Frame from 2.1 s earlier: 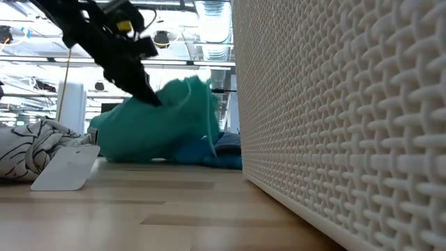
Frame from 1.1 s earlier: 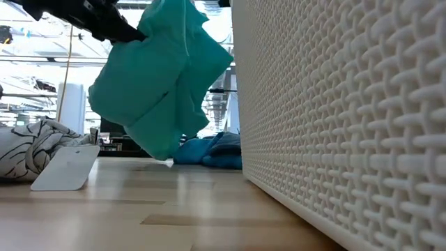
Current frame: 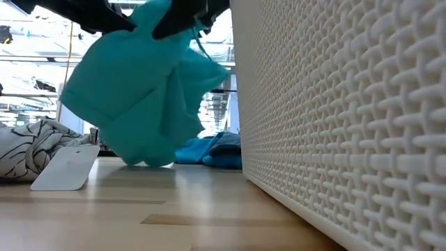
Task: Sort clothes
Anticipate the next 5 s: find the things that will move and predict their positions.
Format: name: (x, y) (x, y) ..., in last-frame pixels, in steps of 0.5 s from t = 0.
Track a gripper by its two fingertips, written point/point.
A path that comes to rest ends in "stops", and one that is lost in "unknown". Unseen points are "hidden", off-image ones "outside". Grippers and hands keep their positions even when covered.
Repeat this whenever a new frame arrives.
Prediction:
green garment: (143, 84) (154, 70) (166, 56) (228, 12) hidden hidden hidden hidden hidden hidden hidden
robot's left gripper: (138, 32)/(138, 31) (138, 32)/(136, 31) (137, 34)/(126, 28) (122, 64)/(110, 57) (123, 73)/(111, 67) (122, 73)/(109, 67) (122, 72)/(109, 64) (122, 71)/(109, 64) (127, 73)/(115, 67) (159, 91)/(153, 94) (186, 122)/(186, 126)
robot's right gripper: (154, 37)/(164, 44) (162, 43)/(163, 44) outside outside (310, 19)/(311, 18) (319, 60)/(320, 59) (341, 103)/(342, 102) (343, 113)/(345, 110) (322, 88)/(328, 86) (302, 49)/(308, 54) (270, 5)/(273, 19)

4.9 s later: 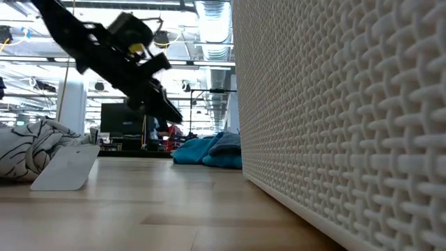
teal blue garment: (208, 153) (208, 153) (210, 153) (176, 132) (180, 96) (184, 60) (188, 24) (189, 27) (185, 27) (176, 29) (178, 33)
gray sock: (229, 144) (229, 144) (229, 147) (184, 128) (159, 138) (135, 148) (110, 158) stops
robot's left gripper: (181, 117)/(180, 121) (210, 133)/(211, 139) (214, 158)/(214, 160) (176, 110)/(176, 110) (146, 77)/(146, 77) (172, 54)/(172, 54) (189, 10)/(188, 10) outside outside outside outside
robot's right gripper: (277, 13)/(280, 25) (265, 4)/(268, 17) outside/(269, 15) outside/(265, 3) outside outside outside outside/(214, 2) outside/(212, 9) (187, 8)/(196, 20) (196, 19)/(196, 19)

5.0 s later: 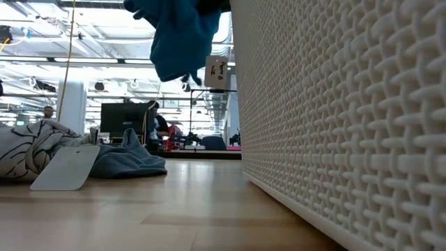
teal blue garment: (178, 33) (206, 8) (230, 1) hidden hidden hidden hidden hidden hidden hidden hidden
white patterned garment: (36, 151) (36, 151) (36, 151) (36, 151) (36, 151) (36, 151) (35, 151) (33, 152) (32, 150) (46, 117) (78, 67)
robot's left gripper: outside (178, 24)/(172, 20) (161, 47)/(151, 40) (134, 69)/(113, 60) (59, 73)/(6, 48) (9, 130)/outside (8, 157)/outside outside outside (12, 111)/outside (80, 47)/(72, 45)
robot's right gripper: (196, 19)/(196, 19) outside outside (292, 42)/(292, 42) (289, 79)/(289, 79) (288, 92)/(288, 92) (289, 93)/(290, 93) (292, 94)/(295, 94) (280, 60)/(289, 62) outside/(278, 10) outside

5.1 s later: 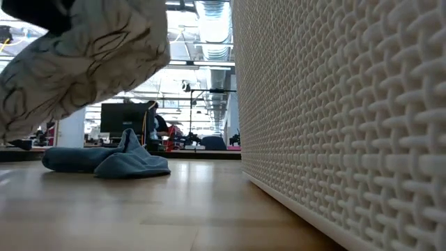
white patterned garment: (82, 66) (96, 33) (105, 8) (100, 3) (113, 4) (99, 3) (114, 5) (132, 8) (166, 11) (223, 3) hidden
robot's left gripper: (90, 39)/(82, 37) outside outside outside outside outside outside outside outside outside (136, 26)/(110, 13)

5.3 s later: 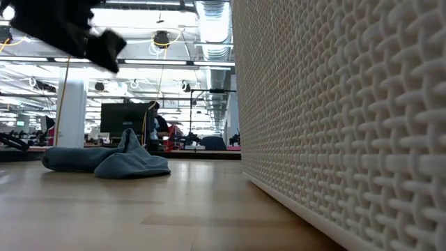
gray sock: (110, 158) (110, 158) (114, 158) (117, 159) (131, 149) (147, 126) (151, 68) (151, 59) (149, 61) (154, 57) (167, 53)
robot's left gripper: (116, 71)/(85, 60) (110, 136)/(78, 136) (116, 165)/(86, 174) (109, 170)/(105, 172) (125, 158)/(125, 159) (154, 93)/(154, 93) outside outside outside outside outside
robot's right gripper: outside outside outside outside outside outside outside outside/(172, 8) outside/(166, 11) (152, 11)/(161, 19) (164, 21)/(164, 22)

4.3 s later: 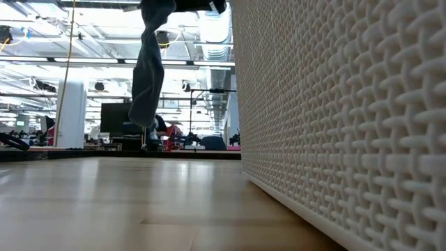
gray sock: (148, 59) (162, 55) (193, 40) (227, 22) hidden hidden hidden hidden hidden hidden hidden
robot's left gripper: outside outside outside outside (103, 31)/(90, 24) (92, 60)/(79, 53) (103, 56)/(90, 47) (101, 62)/(86, 53) (92, 52)/(73, 40) stops
robot's right gripper: (153, 0)/(165, 12) (159, 24)/(161, 25) (193, 6)/(193, 6) outside (299, 8)/(299, 8) (319, 48)/(319, 48) (326, 75)/(326, 75) (311, 43)/(310, 52) (333, 22)/(328, 36) (351, 44)/(350, 55) outside/(361, 13)

